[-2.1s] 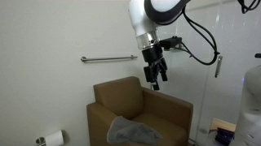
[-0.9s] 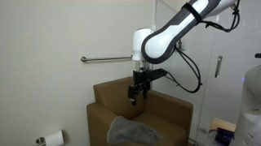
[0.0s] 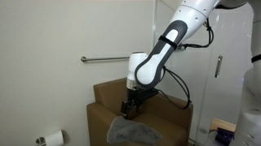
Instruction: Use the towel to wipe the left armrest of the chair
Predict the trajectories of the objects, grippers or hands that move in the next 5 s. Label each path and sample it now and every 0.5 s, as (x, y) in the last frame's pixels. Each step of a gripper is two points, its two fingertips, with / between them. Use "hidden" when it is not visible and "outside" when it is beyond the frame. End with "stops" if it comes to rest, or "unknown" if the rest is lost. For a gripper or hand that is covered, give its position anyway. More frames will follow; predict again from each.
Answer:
grey towel: (131, 131) (131, 132) (132, 133) (132, 133) (129, 131) (123, 124) (118, 119) (118, 119) (128, 126) (141, 134) (141, 135)
gripper: (137, 113)/(126, 119) (130, 125)/(120, 131) (129, 133)/(121, 139) (126, 135)/(122, 137) (123, 133)/(122, 134) (116, 125)/(115, 126) (112, 118)/(111, 118) (113, 119)/(112, 119) (120, 125)/(119, 126) (139, 139)/(138, 140) (138, 141)/(136, 142)

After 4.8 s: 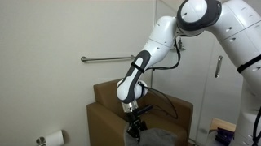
grey towel: (148, 138) (130, 130) (116, 120) (114, 117) (118, 121) (125, 126) (131, 130) (129, 129) (119, 120) (117, 118) (123, 125)
gripper: (142, 142)/(141, 143) (124, 134)/(123, 135) (110, 116)/(108, 117) (106, 115)/(104, 115) (114, 118)/(113, 119) (127, 121)/(126, 122) (129, 126)/(128, 127) (122, 128)/(121, 129) (112, 117)/(110, 118) (111, 115)/(109, 115) (115, 123)/(114, 124)

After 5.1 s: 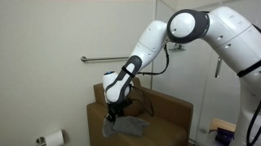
grey towel: (124, 126) (141, 136) (147, 140) (129, 133) (116, 124) (117, 124) (118, 125) (125, 128) (131, 132) (134, 132) (124, 122)
gripper: (117, 124)/(115, 125) (135, 134)/(133, 135) (138, 138)/(137, 139) (120, 130)/(118, 131) (108, 121)/(107, 122) (107, 120)/(105, 121) (110, 123)/(109, 123) (124, 126)/(123, 127) (132, 134)/(131, 135) (127, 135)/(126, 136) (116, 120)/(116, 121)

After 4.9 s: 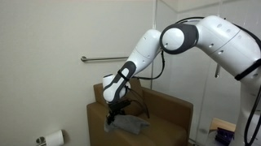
grey towel: (126, 124) (121, 117) (129, 123) (139, 130) (146, 136) (144, 137) (132, 130) (125, 123) (128, 126) (136, 132) (145, 135)
gripper: (118, 124)/(118, 125) (114, 116)/(114, 116) (113, 123)/(112, 123) (123, 129)/(123, 129) (140, 135)/(139, 135) (135, 139)/(135, 140) (122, 131)/(122, 132) (118, 123)/(117, 123) (119, 126)/(118, 127) (128, 130)/(128, 131) (137, 135)/(137, 135)

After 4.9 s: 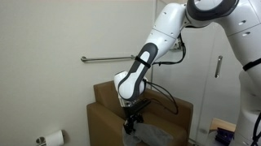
grey towel: (146, 135) (142, 136) (131, 128) (119, 119) (112, 117) (117, 121) (125, 125) (134, 129) (138, 130) (130, 124) (123, 119)
gripper: (137, 133)/(137, 134) (134, 138)/(133, 138) (120, 125)/(119, 125) (110, 117)/(109, 117) (104, 117)/(104, 117) (108, 120)/(107, 120) (119, 123)/(119, 124) (132, 126)/(131, 126) (130, 128)/(130, 128) (122, 123)/(122, 124) (114, 117)/(114, 117)

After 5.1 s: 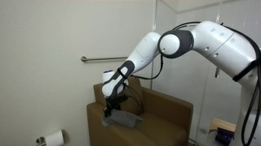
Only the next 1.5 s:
gripper: (113, 117)/(113, 118) (115, 115)/(110, 117) (115, 107)/(105, 111) (114, 99)/(103, 103)

